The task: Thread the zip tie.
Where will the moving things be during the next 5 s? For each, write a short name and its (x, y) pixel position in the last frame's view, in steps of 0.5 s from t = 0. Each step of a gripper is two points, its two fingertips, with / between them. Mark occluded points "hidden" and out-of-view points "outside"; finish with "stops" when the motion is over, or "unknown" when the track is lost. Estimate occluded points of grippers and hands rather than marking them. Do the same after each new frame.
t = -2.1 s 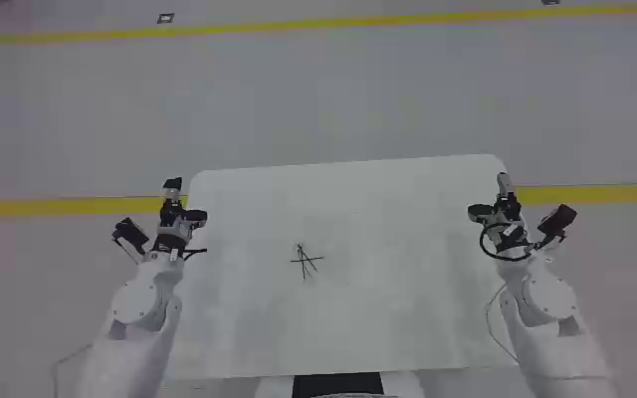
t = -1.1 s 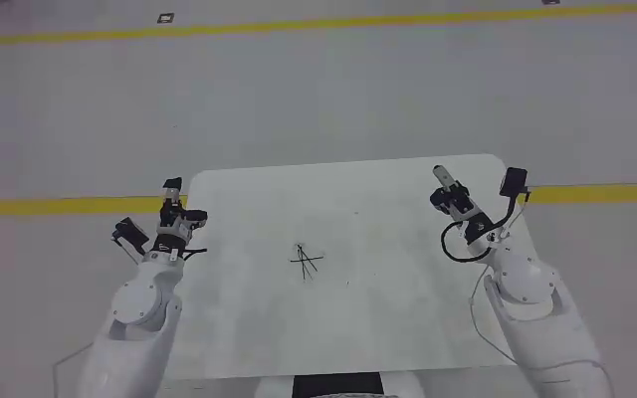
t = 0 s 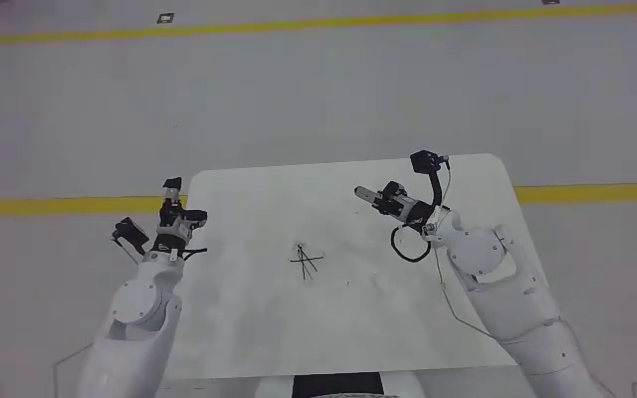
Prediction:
robot's left gripper: (195, 211)/(170, 178) (183, 211)/(151, 180) stops
robot's right gripper: (351, 191)/(382, 192) (351, 191)/(382, 192) (301, 219)/(343, 197) (295, 226)/(338, 198) (289, 242)/(331, 212) (289, 242)/(331, 212) (288, 243)/(330, 212) (283, 272)/(324, 240) (273, 267)/(317, 239) (265, 277)/(310, 253) (264, 276)/(309, 253)

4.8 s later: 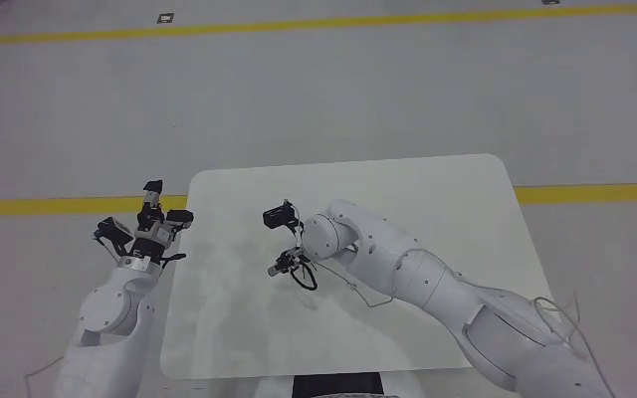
robot's right gripper: (264, 276)/(309, 253) (266, 271)/(312, 250) (266, 272)/(312, 249) (274, 270)/(311, 250) (290, 265)/(302, 259) (294, 266)/(304, 261) (297, 266)/(302, 264) (298, 263)/(298, 263) (297, 262)/(298, 262) (295, 262)/(295, 261) (288, 263)/(288, 263)

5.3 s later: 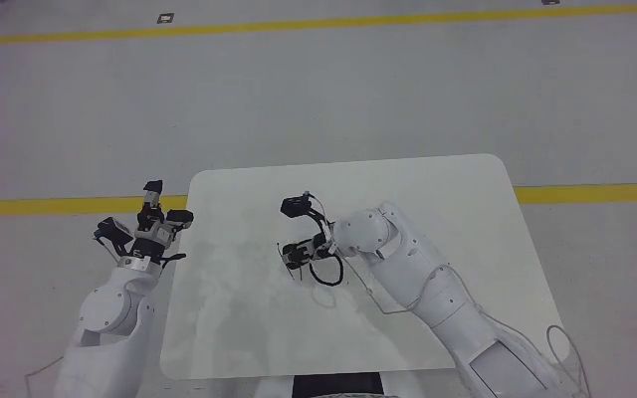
black zip tie: (285, 262) (276, 250) (274, 237) (272, 224) (270, 211) (270, 211) (269, 214) (268, 217) stops
robot's left gripper: (183, 211)/(151, 180) (183, 211)/(151, 180) (202, 218)/(172, 190) (221, 233)/(195, 207) (246, 240)/(220, 216) (252, 238)/(227, 214) (256, 234)/(233, 211) (257, 233)/(240, 213) (257, 229)/(250, 219) (256, 227)/(251, 220) (255, 225)/(254, 224)
robot's right gripper: (279, 261)/(279, 261) (271, 254)/(271, 254) (269, 235)/(269, 235) (270, 219)/(271, 219) (267, 208)/(267, 208) (266, 209)/(266, 210) (266, 211)/(266, 211) (266, 214)/(266, 214) stops

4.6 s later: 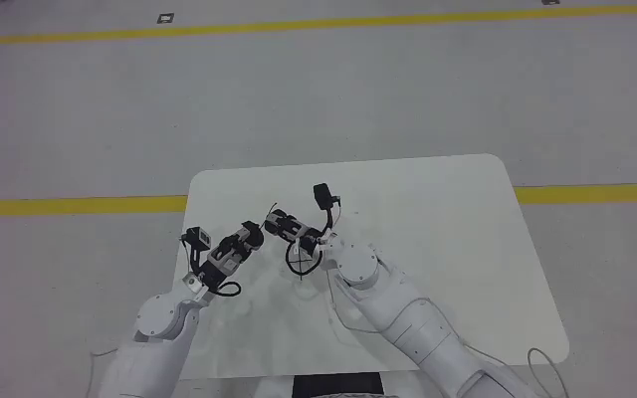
black zip tie: (266, 219) (266, 220) (266, 220) (266, 219) (264, 222) (260, 228) (257, 238) (256, 249) (260, 252) stops
robot's left gripper: (256, 227)/(252, 221) (256, 227)/(253, 223) (256, 227)/(256, 226) (255, 226)/(255, 226) (255, 226)/(255, 226) (243, 234)/(243, 234) (246, 244)/(246, 244) (236, 259)/(236, 258) (240, 262)/(240, 262) stops
robot's right gripper: (263, 216)/(264, 216) (263, 216)/(263, 217) (263, 217)/(263, 217) (265, 216)/(265, 216) (262, 207)/(275, 223) (281, 204)/(291, 229) (281, 212)/(288, 239) (297, 213)/(291, 257) (298, 212)/(290, 259) (284, 233)/(281, 256) (278, 244)/(277, 255)

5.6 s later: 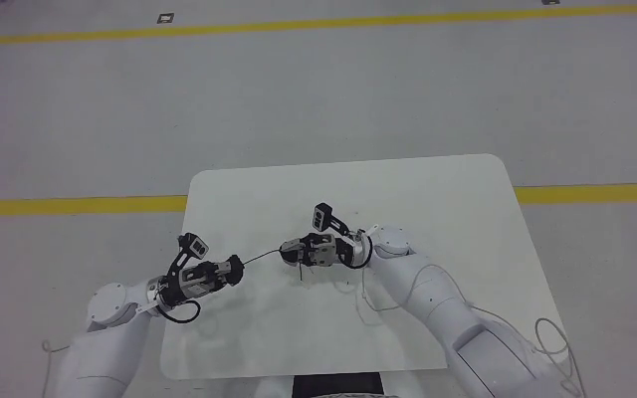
robot's left gripper: (240, 263)/(240, 262) (240, 263)/(240, 262) (240, 263)/(240, 262) (240, 263)/(240, 262) (240, 263)/(240, 262) (240, 263)/(240, 262) (248, 265)/(231, 246) (252, 270)/(227, 240) (257, 267)/(232, 239) (259, 266)/(237, 238) (260, 257)/(253, 246)
robot's right gripper: (276, 246)/(276, 251) (277, 244)/(276, 253) (277, 246)/(276, 255) (275, 247)/(274, 255) (272, 247)/(272, 254) (272, 251)/(272, 252) (274, 247)/(273, 248) (269, 247)/(269, 248) (265, 247)/(265, 248) (261, 253)/(261, 254) (264, 255)/(264, 255)

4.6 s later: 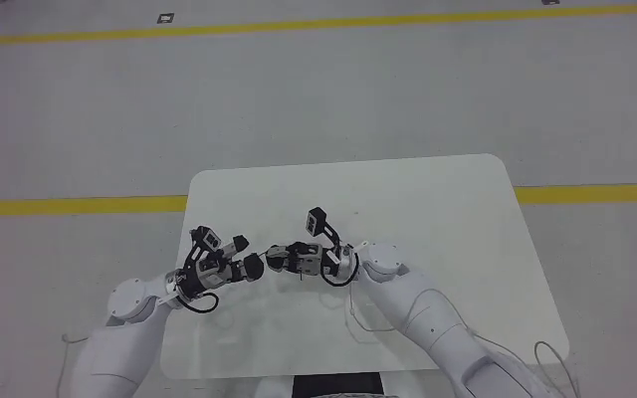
black zip tie: (254, 257) (254, 258) (253, 260) (251, 263) (250, 266) (250, 265) (250, 264) (250, 263) (250, 263) (246, 265) (241, 262)
robot's left gripper: (260, 264)/(239, 238) (260, 256)/(254, 248) (258, 254)/(256, 251) (259, 256)/(258, 255) (259, 258)/(258, 256) (259, 257)/(258, 256) (259, 257)/(259, 256) (259, 256)/(259, 255) (259, 256)/(259, 255) (257, 258)/(256, 258) (247, 255)/(247, 255)
robot's right gripper: (262, 253)/(262, 254) (264, 255)/(264, 256) (263, 259)/(263, 260) (261, 263)/(261, 263) (259, 265)/(259, 265) (260, 263)/(260, 264) (260, 262)/(261, 262) (262, 257)/(262, 258) (260, 260)/(261, 261) (270, 241)/(270, 261) (283, 227)/(281, 261)

